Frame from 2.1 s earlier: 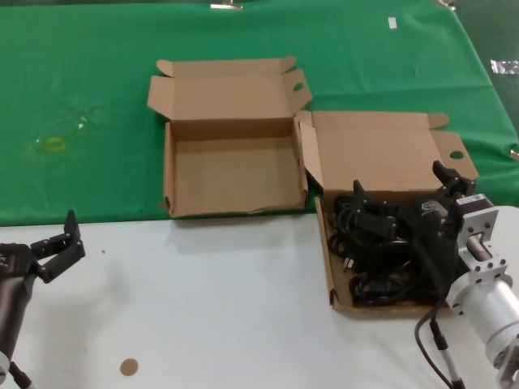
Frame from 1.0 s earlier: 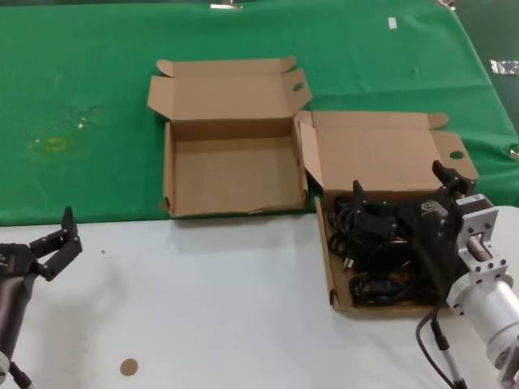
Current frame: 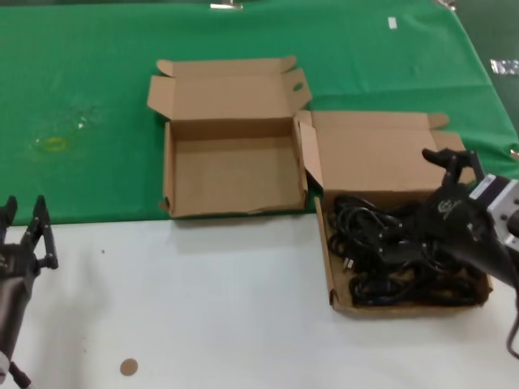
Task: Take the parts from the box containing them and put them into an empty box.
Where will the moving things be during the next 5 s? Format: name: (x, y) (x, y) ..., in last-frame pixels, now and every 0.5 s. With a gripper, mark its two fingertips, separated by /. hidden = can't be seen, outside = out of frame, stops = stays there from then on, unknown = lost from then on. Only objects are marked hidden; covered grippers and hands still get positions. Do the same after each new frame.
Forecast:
black bundled power cord: (397, 231) (397, 231) (397, 231) (397, 231) (397, 231) (397, 231) (398, 231) (398, 231) (385, 199) (332, 165) (281, 149)
robot's left gripper: (16, 203)/(45, 202) (25, 202)/(37, 201) stops
robot's right gripper: (366, 221)/(427, 155) (395, 254)/(429, 169) (435, 293)/(448, 207) (421, 292)/(432, 210) (410, 277)/(419, 200) (404, 264)/(410, 206) (404, 255)/(407, 221) (402, 248)/(403, 234) (395, 218)/(397, 206) (332, 175)/(334, 163) (258, 157)/(259, 145)

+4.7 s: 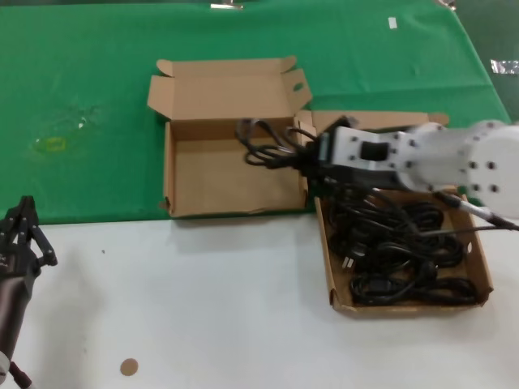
black bundled power cord: (303, 153) (266, 147) (229, 140) (231, 143) (231, 146) (230, 151) stops
robot's left gripper: (28, 201)/(35, 201) (28, 201)/(35, 201) (28, 201)/(35, 201) (28, 201)/(35, 201) (28, 201)/(35, 201) (28, 201)/(35, 201) (27, 201)/(35, 201) (23, 202)/(39, 201) (4, 207)/(55, 203) outside/(67, 208) outside/(73, 211)
robot's right gripper: (299, 167)/(301, 155) (241, 153)/(241, 142) (225, 149)/(226, 138) (227, 151)/(228, 140) (229, 146)/(230, 132) (232, 148)/(234, 114) (235, 157)/(239, 99) (219, 174)/(236, 103) (218, 177)/(256, 108) (244, 173)/(299, 116) (293, 172)/(362, 132)

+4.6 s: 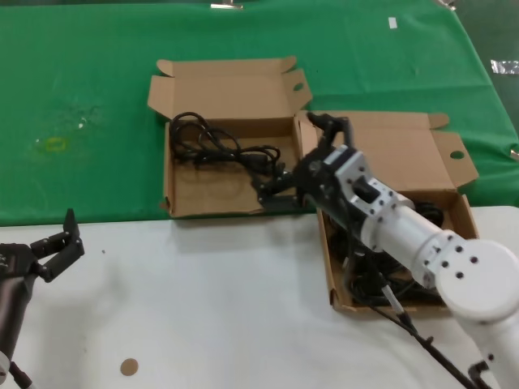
robot's right gripper: (252, 172)/(310, 118) (306, 173)/(376, 137) (361, 183)/(438, 162) stops

